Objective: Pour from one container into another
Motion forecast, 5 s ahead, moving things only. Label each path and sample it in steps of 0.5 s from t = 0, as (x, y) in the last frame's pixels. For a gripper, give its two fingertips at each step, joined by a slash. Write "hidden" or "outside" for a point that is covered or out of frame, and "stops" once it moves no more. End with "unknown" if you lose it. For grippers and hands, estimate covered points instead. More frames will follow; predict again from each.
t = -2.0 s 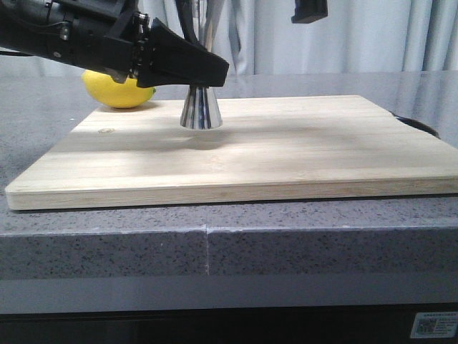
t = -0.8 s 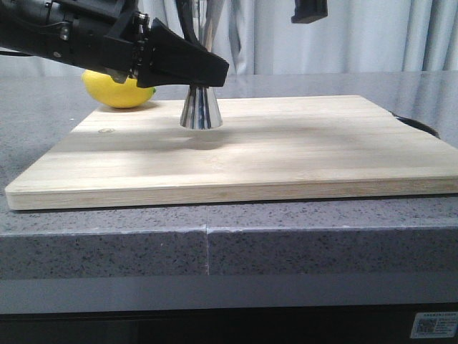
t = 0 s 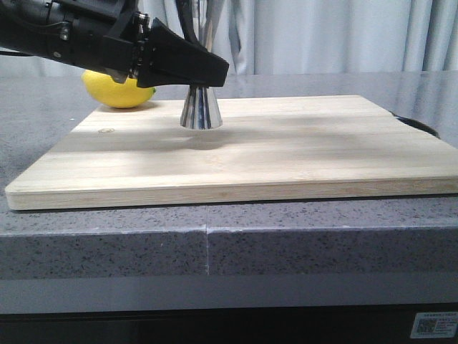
small clear glass beaker: hidden hidden hidden hidden (351, 16) (357, 46) (345, 70) (335, 80) (339, 85) stops
robot's right gripper: outside outside outside outside (321, 24)/(349, 12) (343, 40)/(372, 30) (326, 76)/(353, 68) (314, 87)/(340, 80) (319, 89)/(345, 83) (319, 88)/(345, 83) (318, 97)/(348, 90)

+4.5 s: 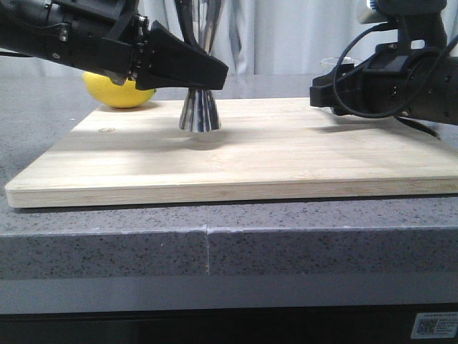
steel double-cone jigger: (199, 69) (199, 69) (199, 69) (199, 69) (199, 69) (193, 68) (187, 65) (184, 66) (184, 65) (185, 70) (185, 75)
robot's left gripper: (222, 75)/(223, 77) (222, 75)/(223, 77) (222, 75)/(223, 77) (222, 75)/(223, 77) (222, 76)/(223, 78) (222, 75)/(223, 77) (209, 74)/(210, 76) (204, 67)/(206, 70) (205, 72)/(207, 74) (206, 78)/(207, 80) (207, 85)/(208, 87)
robot's right gripper: (319, 88)/(345, 83) (318, 97)/(348, 90) (325, 83)/(355, 76) (329, 100)/(361, 91) (371, 37)/(409, 27) outside outside stops

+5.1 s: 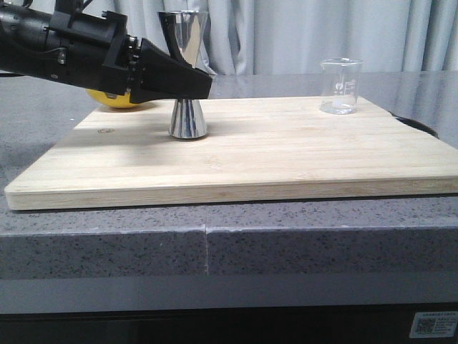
robot's left gripper: (207, 85)/(208, 87) (207, 87)/(208, 89) (208, 91)/(210, 93) (208, 91)/(210, 93) (208, 91)/(210, 93) (208, 91)/(210, 95) (207, 91)/(211, 98) (203, 92)/(208, 99) (182, 77)/(184, 83) (149, 56)/(148, 60) (78, 10)/(80, 5)

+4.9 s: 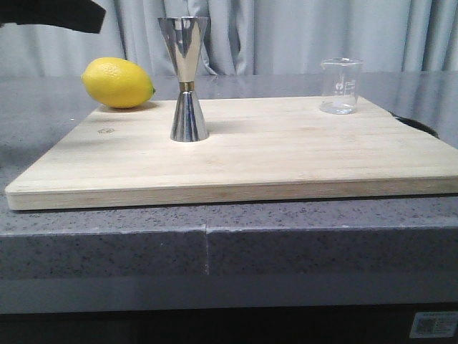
robot's left gripper: (96, 22)/(96, 21) outside outside outside outside outside stops

